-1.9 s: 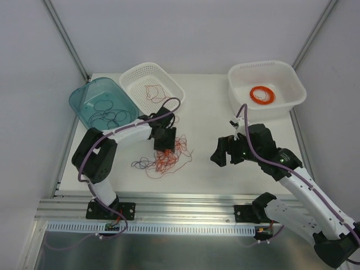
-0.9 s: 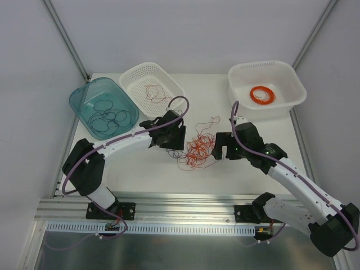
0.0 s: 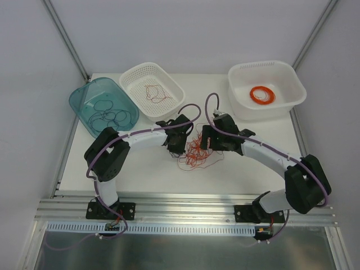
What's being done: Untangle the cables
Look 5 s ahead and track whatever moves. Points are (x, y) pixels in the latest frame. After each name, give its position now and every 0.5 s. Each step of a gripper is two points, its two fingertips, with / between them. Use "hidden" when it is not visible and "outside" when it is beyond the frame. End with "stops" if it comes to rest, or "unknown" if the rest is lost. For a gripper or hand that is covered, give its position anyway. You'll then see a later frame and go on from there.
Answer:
thin dark cable: (180, 154) (174, 144) (163, 134) (151, 129) (104, 116) (75, 108) (89, 101) (95, 79) (105, 95) (113, 115) (114, 117)
short thin red cable: (201, 148) (206, 147) (221, 149) (232, 154) (237, 158) (238, 162) (235, 163) (234, 163) (234, 163) (234, 163) (228, 162)
long thin red cable: (199, 153) (204, 150) (220, 152) (232, 157) (237, 161) (239, 163) (237, 164) (236, 164) (236, 164) (236, 164) (232, 163)
orange cable tangle: (199, 153) (205, 150) (221, 152) (234, 156) (239, 160) (241, 163) (238, 164) (238, 164) (238, 164) (238, 164) (233, 163)
robot's left gripper: (180, 153)/(182, 154) (172, 144)/(173, 144) (121, 111)/(121, 111) (84, 83)/(84, 83) (53, 63)/(54, 62) (56, 57)/(57, 57) (64, 47)/(64, 47) (72, 29)/(73, 29) (82, 54)/(83, 54) (95, 101)/(110, 98) (103, 100)/(122, 94)
robot's right gripper: (200, 146)/(215, 147) (206, 149)/(206, 149) (235, 152)/(235, 152) (241, 159)/(241, 159) (246, 164)/(246, 164) (247, 166)/(248, 167) (236, 159)/(251, 167) (234, 158)/(250, 166) (233, 157)/(249, 166) (231, 158)/(247, 165) (228, 158)/(245, 164)

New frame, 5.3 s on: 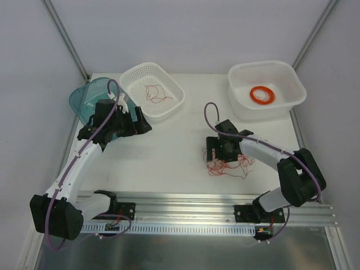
short thin red cable: (222, 162) (204, 157) (204, 156) (202, 153) (193, 142) (158, 117) (111, 89) (160, 100) (153, 76) (164, 65) (165, 76)
long thin red cable: (226, 163) (209, 159) (209, 157) (209, 157) (216, 156) (231, 156) (239, 160) stops
orange cable tangle: (228, 163) (210, 159) (210, 157) (210, 157) (217, 157) (233, 157) (241, 161) stops
robot's left gripper: (134, 129)/(151, 126) (157, 148)/(173, 151) (183, 140)/(195, 149) (191, 143)/(192, 143) (175, 120)/(176, 120) (112, 78)/(113, 78) (93, 56)/(94, 56) (126, 47)/(127, 47) (139, 35)/(140, 35) (141, 15)/(141, 15) (138, 17)/(139, 17)
robot's right gripper: (208, 161)/(224, 161) (204, 153)/(220, 152) (214, 152)/(231, 155) (209, 151)/(224, 156) (216, 156)/(222, 158) (241, 159)/(245, 162) (241, 161)/(251, 167) (236, 151)/(254, 159) (235, 152)/(253, 159) stops

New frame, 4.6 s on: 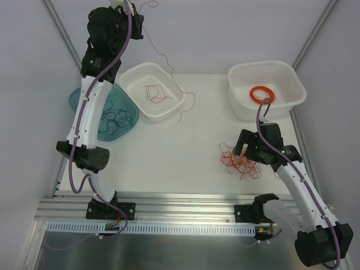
short thin red cable: (169, 65) (164, 80) (159, 95) (156, 97) stops
long thin red cable: (239, 160) (239, 160) (239, 160) (239, 160) (239, 160) (228, 158) (204, 152) (197, 150) (197, 150) (198, 152) (198, 154)
orange cable tangle: (241, 161) (241, 161) (241, 161) (241, 161) (241, 161) (230, 159) (207, 153) (200, 151) (200, 151) (201, 152) (201, 155)
robot's left gripper: (142, 15)/(143, 15) (138, 25)/(139, 26) (147, 72)/(149, 73) (146, 85)/(160, 86) (146, 88)/(163, 87) (151, 138)/(167, 139) (149, 143)/(165, 145) (161, 138)/(175, 138) (173, 138)/(182, 140) (182, 144)/(183, 144) (178, 146)/(179, 146)
robot's right gripper: (234, 151)/(252, 157) (234, 151)/(252, 157) (234, 151)/(252, 157) (236, 152)/(255, 157) (238, 154)/(258, 160) (213, 158)/(231, 159) (195, 164)/(213, 162) (218, 160)/(236, 163) (215, 154)/(233, 155) (204, 153)/(221, 154) (196, 151)/(213, 154)

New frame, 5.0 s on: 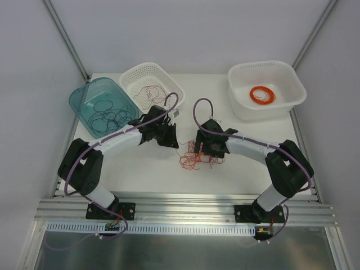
long thin red cable: (198, 154) (188, 143) (173, 128) (164, 126) (163, 136) (158, 136) (162, 133) (169, 128) (168, 129) (176, 139) (188, 154)
orange cable tangle: (201, 155) (215, 155) (231, 154) (237, 157) (233, 159) (232, 160) (246, 161) (264, 161) (271, 168) (267, 167) (252, 160)
robot's left gripper: (178, 146)/(178, 146) (158, 130)/(158, 130) (121, 98)/(121, 98) (90, 96)/(90, 96) (114, 108)/(115, 108) (120, 114)/(120, 114) (103, 106)/(104, 106) (81, 100)/(81, 100) (65, 100)/(66, 100) (85, 104)/(86, 104) (144, 140)/(151, 142)
robot's right gripper: (196, 152)/(212, 155) (217, 154)/(221, 156) (246, 153)/(249, 154) (258, 157)/(260, 159) (246, 147)/(259, 153) (207, 148)/(221, 148) (217, 152)/(219, 152) (258, 146)/(258, 146) (263, 150)/(263, 150) (256, 153)/(257, 153) (233, 149)/(233, 149)

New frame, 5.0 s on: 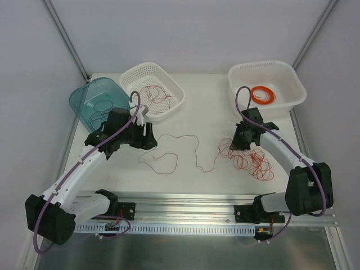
long thin red cable: (188, 155) (183, 156) (182, 155) (181, 154) (184, 154) (187, 156) stops
orange cable tangle: (251, 160) (242, 154) (239, 153) (237, 152) (240, 155) (250, 159) (255, 162) (255, 162) (255, 162) (254, 162) (250, 162)
robot's left gripper: (146, 140)/(157, 143) (181, 138)/(192, 146) (204, 147)/(211, 155) (216, 147)/(216, 148) (203, 154)/(204, 154) (171, 146)/(171, 146) (172, 150)/(177, 153) (198, 149)/(206, 159) (213, 146)/(218, 156) (219, 153)/(219, 153) (215, 151)/(216, 152)
robot's right gripper: (231, 148)/(231, 148) (227, 141)/(227, 141) (226, 138)/(226, 139) (226, 140)/(226, 140) (236, 146)/(236, 146) (246, 151)/(247, 151) (241, 147)/(255, 154) (240, 142)/(257, 148) (238, 147)/(254, 153) (234, 151)/(250, 157) (231, 156)/(243, 161)

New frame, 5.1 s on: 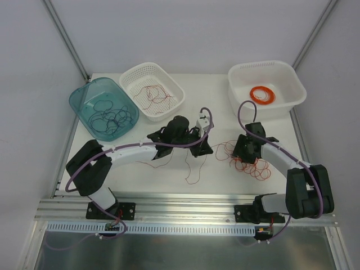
long thin red cable: (187, 158) (167, 145) (159, 147) (165, 158) (165, 159) (165, 159) (165, 159) (170, 151) (179, 109) (158, 82) (148, 80)
robot's left gripper: (213, 151)/(214, 151) (173, 120)/(174, 120) (155, 114)/(155, 114) (153, 153)/(153, 152) (145, 155)/(160, 154) (160, 155)/(175, 167) (170, 161)/(171, 162) (178, 148)/(178, 148) (177, 69)/(178, 70) (159, 35)/(159, 36) (155, 58)/(155, 58)
robot's right gripper: (233, 156)/(242, 160) (240, 156)/(245, 158) (244, 157)/(250, 160) (239, 151)/(251, 156) (237, 150)/(250, 155) (235, 149)/(251, 155) (235, 149)/(251, 155) stops

